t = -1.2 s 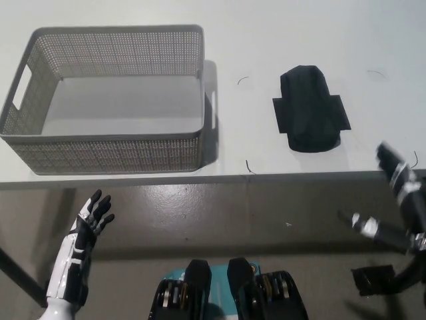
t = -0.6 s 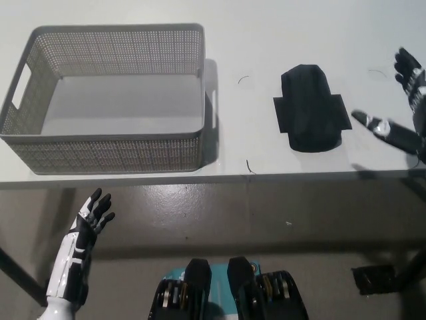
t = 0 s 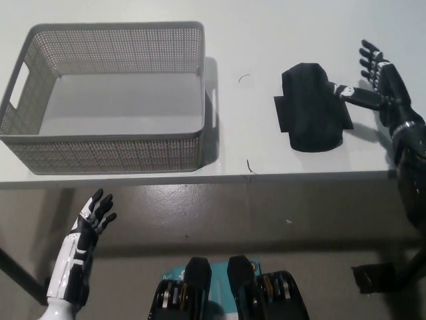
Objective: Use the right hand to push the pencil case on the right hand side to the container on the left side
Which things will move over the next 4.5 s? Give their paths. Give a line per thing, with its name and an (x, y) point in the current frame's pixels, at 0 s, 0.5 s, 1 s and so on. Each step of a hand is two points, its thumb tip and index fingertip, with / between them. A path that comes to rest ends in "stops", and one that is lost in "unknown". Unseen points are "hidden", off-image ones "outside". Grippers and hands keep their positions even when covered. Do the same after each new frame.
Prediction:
black pencil case: (310, 109) (308, 109) (286, 112) (240, 120) (229, 121) (230, 120) stops
left robot hand: (91, 217)/(101, 189) (90, 215)/(100, 188) (89, 213)/(99, 186) (88, 211)/(98, 184) (87, 207)/(98, 180) (86, 204)/(97, 177) (85, 201)/(95, 174) (86, 191)/(97, 165) (83, 173)/(93, 149) (81, 169)/(92, 144)
right robot hand: (327, 85)/(363, 41) (304, 92)/(339, 59) (273, 105)/(308, 73) (226, 111)/(260, 81) (210, 110)/(243, 82) (229, 91)/(265, 57) (278, 70)/(322, 20) (316, 132)/(368, 70) (327, 225)/(373, 153) (312, 237)/(353, 164)

